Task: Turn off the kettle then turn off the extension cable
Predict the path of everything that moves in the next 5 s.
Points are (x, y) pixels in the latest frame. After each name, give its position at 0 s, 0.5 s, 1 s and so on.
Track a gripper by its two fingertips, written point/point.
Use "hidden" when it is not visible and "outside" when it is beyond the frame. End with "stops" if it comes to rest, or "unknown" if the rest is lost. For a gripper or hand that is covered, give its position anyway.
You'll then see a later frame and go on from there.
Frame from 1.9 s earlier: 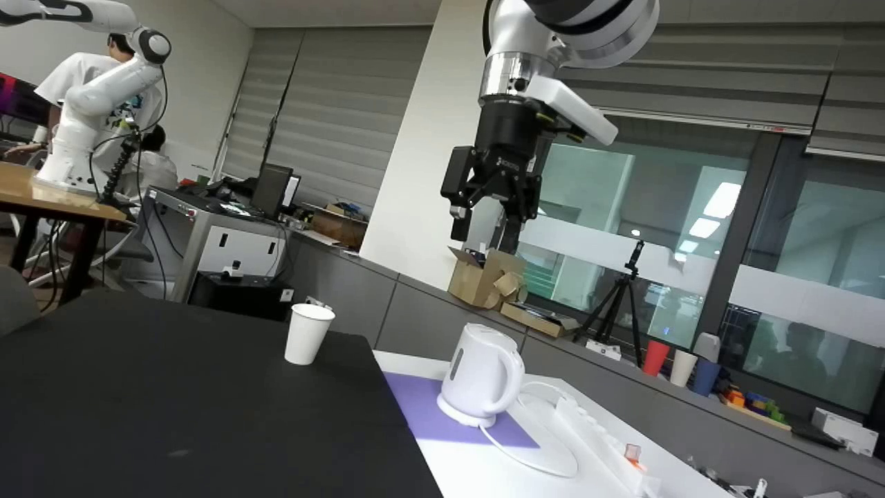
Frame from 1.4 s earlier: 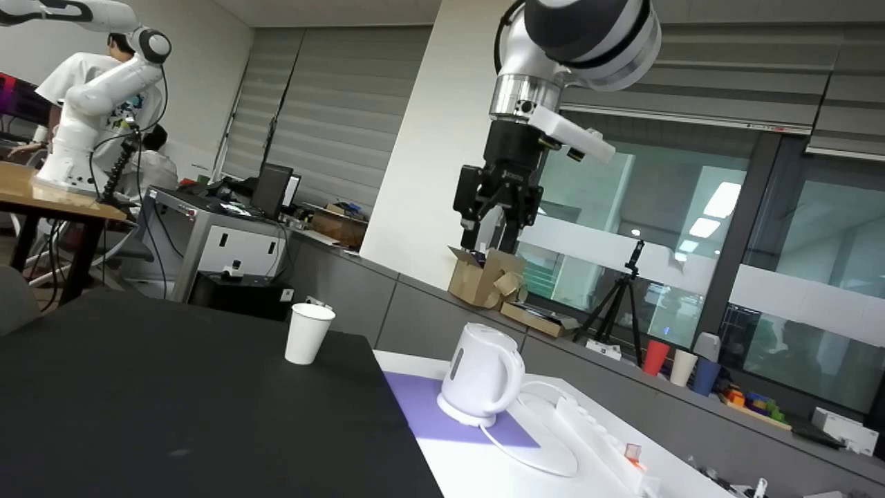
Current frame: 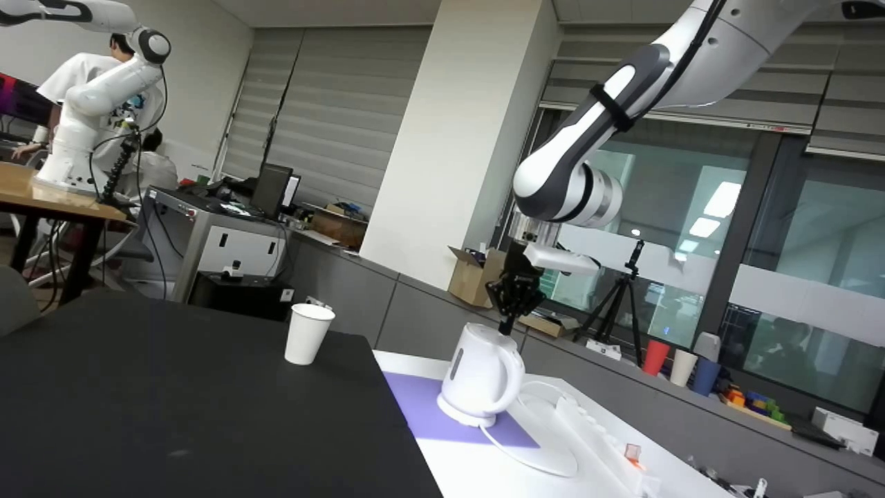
gripper: (503, 333)/(503, 333) (510, 346)/(510, 346) (517, 357)/(516, 357) (523, 361)/(522, 361) (520, 360)/(520, 360) (521, 360)/(520, 360) (519, 360)/(518, 360) (519, 360)/(518, 360) (517, 360)/(516, 360) (511, 359)/(511, 359) (506, 360)/(506, 360)

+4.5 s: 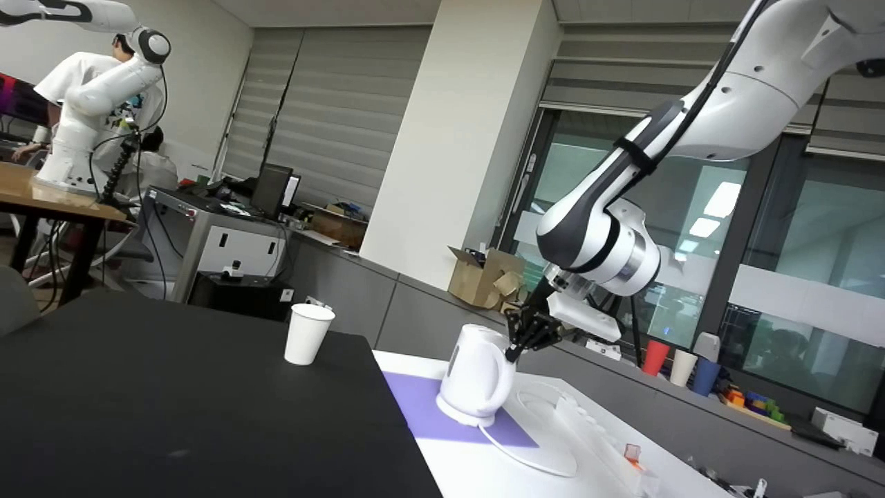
gripper: (510, 359)/(510, 359) (506, 360)/(506, 360) (505, 360)/(504, 360) (505, 349)/(504, 349) (563, 323)/(563, 323) (600, 330)/(599, 329) (599, 329)/(599, 329) (622, 345)/(622, 345) (640, 392)/(639, 392) (631, 408)/(631, 407) (630, 406)/(630, 406)

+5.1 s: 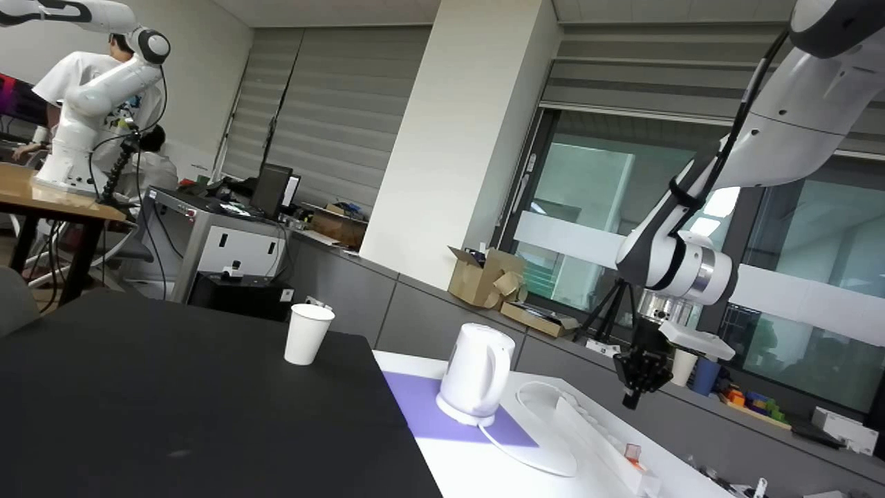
gripper: (630, 407)/(629, 407) (636, 438)/(636, 438) (636, 461)/(635, 461) (635, 461)/(635, 461) (639, 465)/(639, 465) (643, 466)/(643, 466) (646, 468)/(646, 468) (640, 463)/(640, 463) (633, 458)/(633, 458) (624, 454)/(624, 454) (619, 414)/(616, 415)

